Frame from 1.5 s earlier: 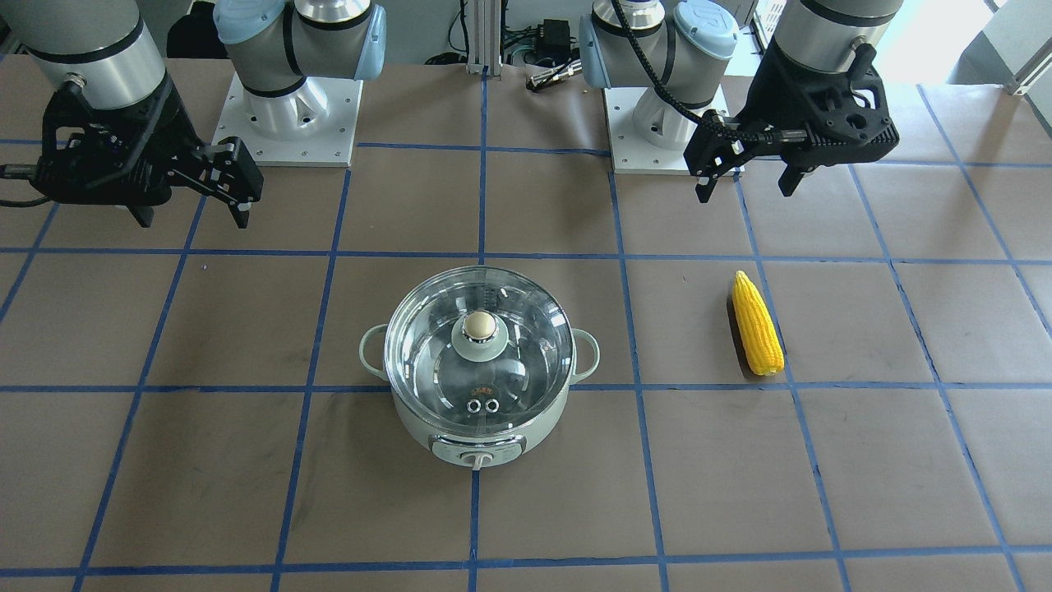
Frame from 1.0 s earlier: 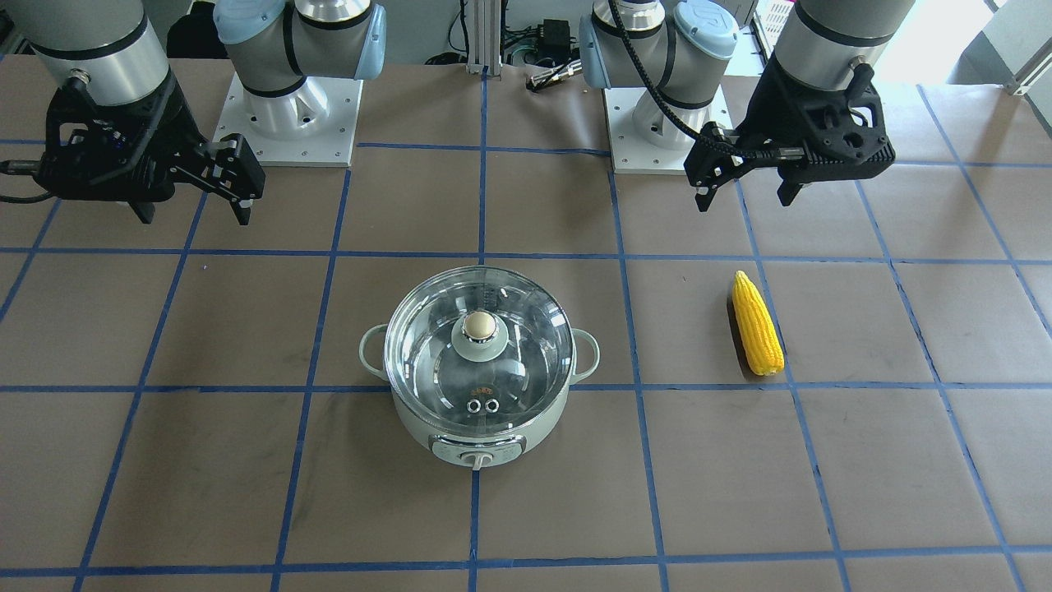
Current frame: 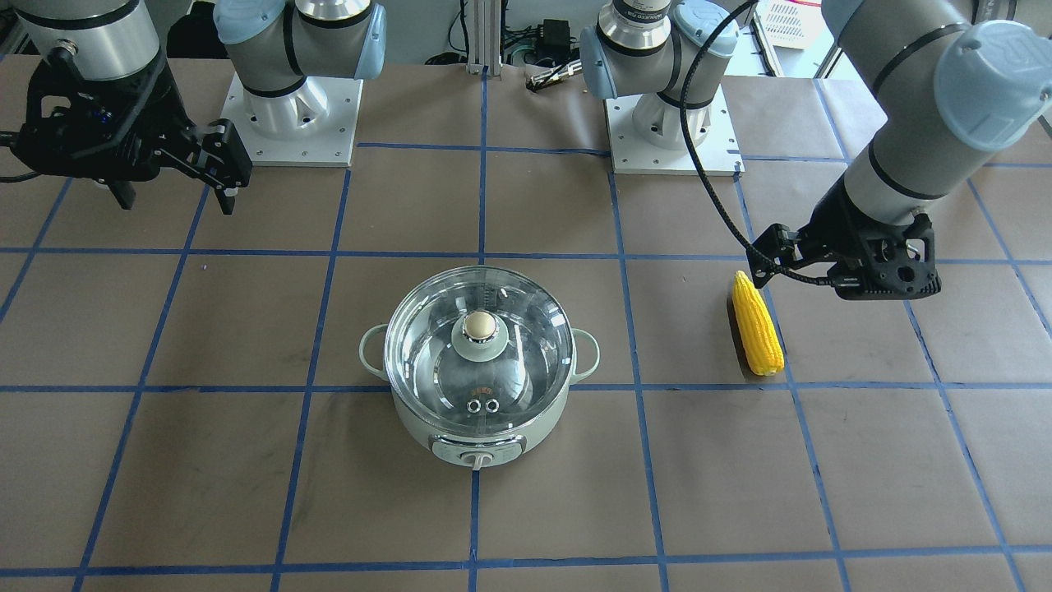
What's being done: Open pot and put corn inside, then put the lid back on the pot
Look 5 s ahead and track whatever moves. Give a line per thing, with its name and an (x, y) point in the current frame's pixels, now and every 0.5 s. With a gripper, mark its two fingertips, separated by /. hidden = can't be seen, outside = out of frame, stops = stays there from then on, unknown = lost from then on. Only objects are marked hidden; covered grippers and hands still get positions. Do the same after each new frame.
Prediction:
glass pot lid with knob: (480, 342) (480, 342) (480, 342) (480, 342) (480, 342) (480, 342) (480, 342) (483, 339) (487, 335) (451, 319) (337, 297)
yellow corn cob: (756, 324) (756, 324) (756, 324) (756, 324) (756, 324) (758, 315) (762, 301) (763, 295) (763, 293) (752, 287) (728, 282)
robot's left gripper: (825, 292)/(759, 296) (803, 320)/(747, 326) (802, 341)/(751, 349) (796, 346)/(747, 353) (780, 349)/(755, 351) (780, 336)/(762, 337) (779, 323)/(762, 324) (779, 323)/(762, 324) (780, 322)/(762, 323) (770, 314)/(753, 314) (747, 311)/(728, 312)
robot's right gripper: (243, 215)/(151, 211) (374, 290)/(290, 288) (478, 307)/(402, 301) (501, 317)/(430, 307) (510, 329)/(440, 320) (508, 335)/(447, 328) (497, 337)/(460, 333) (496, 338)/(459, 334) (505, 324)/(468, 320) (485, 299)/(446, 294) (353, 277)/(310, 272)

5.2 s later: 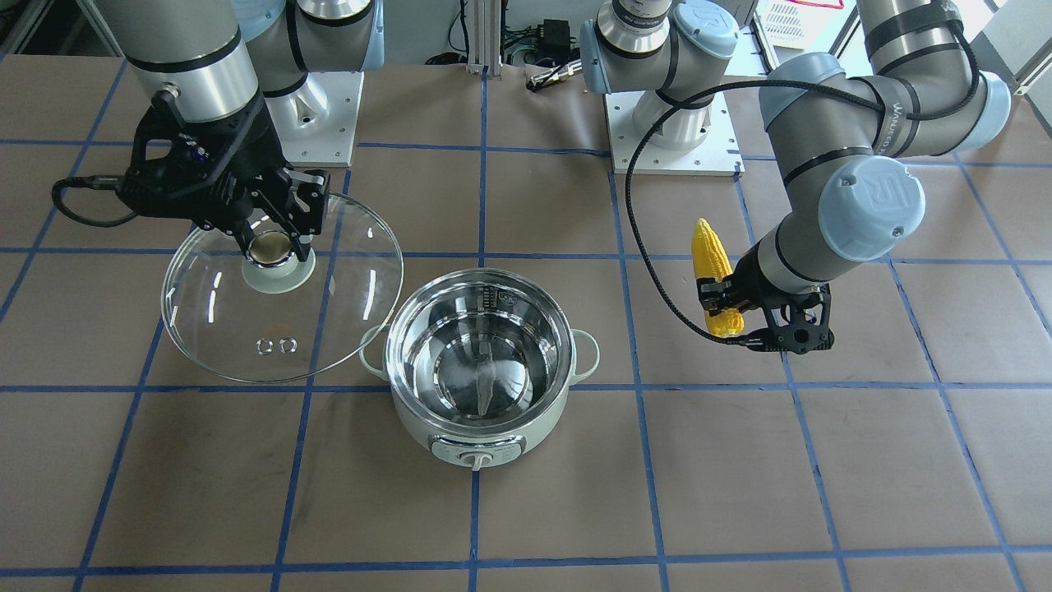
glass pot lid with knob: (283, 286) (257, 267) (231, 248) (225, 248) (220, 248) (220, 248) (220, 248) (220, 248) (220, 248) (220, 248) (281, 263)
yellow corn cob: (717, 280) (638, 262) (562, 247) (528, 284) (506, 315) (504, 337) (502, 352) (499, 357) (491, 362) stops
robot's left gripper: (733, 309)/(713, 310) (663, 295)/(640, 296) (577, 273)/(554, 273) (523, 303)/(499, 303) (522, 351)/(497, 352) (520, 366)/(495, 366) (518, 376)/(495, 376) (517, 376)/(494, 378) (515, 379)/(491, 382) (523, 377)/(480, 383) (535, 365)/(478, 370)
robot's right gripper: (303, 260)/(257, 257) (273, 222)/(226, 222) (247, 220)/(199, 219) stops

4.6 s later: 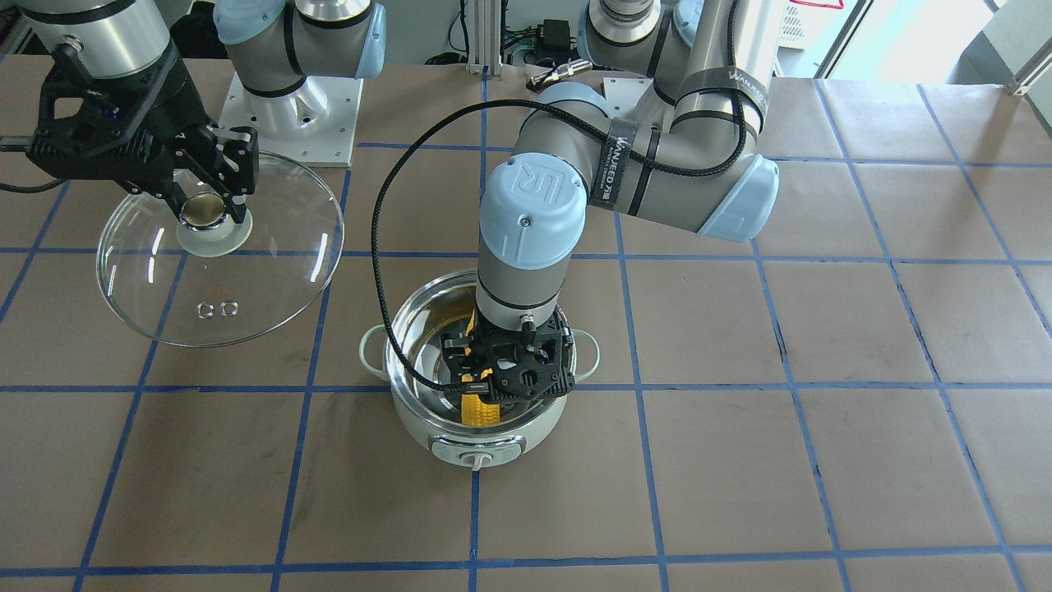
glass pot lid with knob: (220, 248) (302, 268) (385, 288) (448, 306) (470, 320) (475, 326) (478, 331) (480, 335) stops
yellow corn cob: (478, 368) (488, 368) (497, 367) stops
robot's left gripper: (524, 376)/(479, 382) (540, 355)/(480, 358) (707, 337)/(638, 340) (806, 248)/(729, 254) (816, 231)/(735, 238) (816, 243)/(733, 250) (809, 245)/(727, 252) (801, 247)/(721, 255) stops
robot's right gripper: (236, 219)/(188, 218) (243, 220)/(195, 219) (338, 250)/(293, 248) (479, 284)/(438, 281) (492, 296)/(453, 292) (495, 303)/(457, 298) (497, 315)/(460, 309) (498, 319)/(462, 312) stops

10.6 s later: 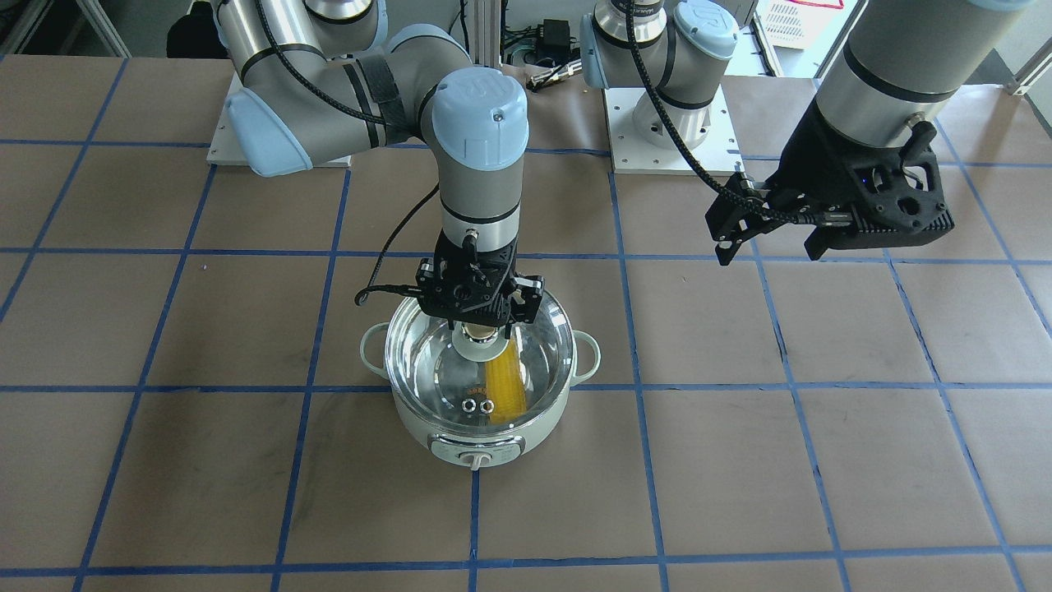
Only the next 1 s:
robot's right gripper: (504, 340)/(453, 331) (514, 334)/(445, 322) (471, 256)/(392, 245)

